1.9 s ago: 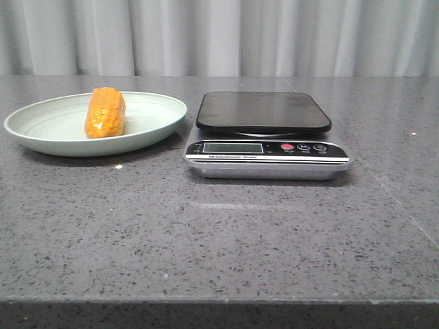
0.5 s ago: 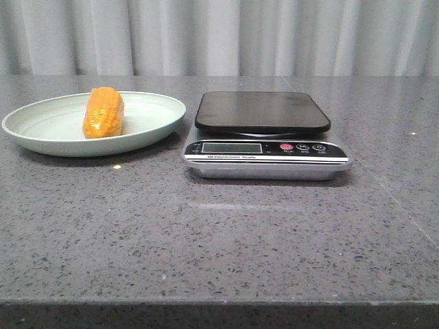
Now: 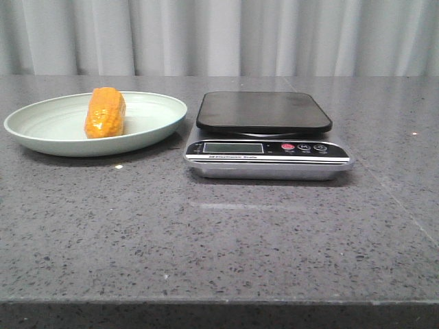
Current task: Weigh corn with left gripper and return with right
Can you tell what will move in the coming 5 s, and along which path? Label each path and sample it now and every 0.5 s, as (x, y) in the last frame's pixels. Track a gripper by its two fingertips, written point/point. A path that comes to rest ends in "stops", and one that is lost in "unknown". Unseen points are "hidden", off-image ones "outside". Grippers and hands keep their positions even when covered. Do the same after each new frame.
orange corn cob: (106, 113) (106, 113) (106, 113) (106, 113) (106, 113) (101, 114) (153, 43) (228, 60) (247, 87) (254, 91) (255, 91)
left gripper: outside outside outside (49, 73)/(111, 66) (70, 90)/(133, 89) (76, 122)/(129, 123) (133, 48)/(182, 52) (209, 72)/(257, 69) (227, 101)/(276, 97) (223, 75)/(286, 72) outside

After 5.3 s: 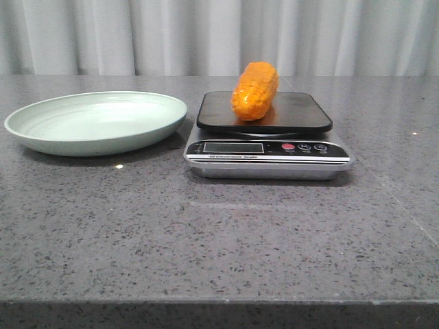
orange corn cob: (255, 91) (255, 91) (255, 91) (255, 91) (255, 91) (255, 91) (255, 91) (255, 91) (255, 91) (256, 86) (181, 69)
right gripper: outside outside outside outside outside outside outside outside (222, 69)/(288, 75) (229, 100)/(288, 101) (154, 87)/(205, 89)

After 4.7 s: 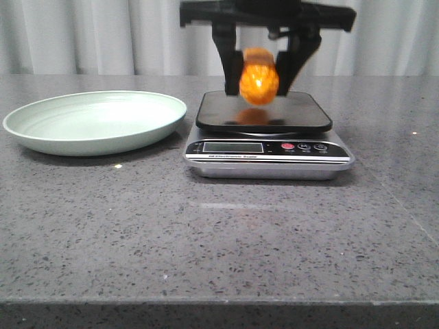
orange corn cob: (259, 76) (126, 65) (113, 111) (119, 111) stops
right gripper: (233, 94)/(281, 95) (97, 83)/(151, 85) (77, 112)/(146, 113) (115, 3)/(185, 10) outside outside outside outside outside outside outside

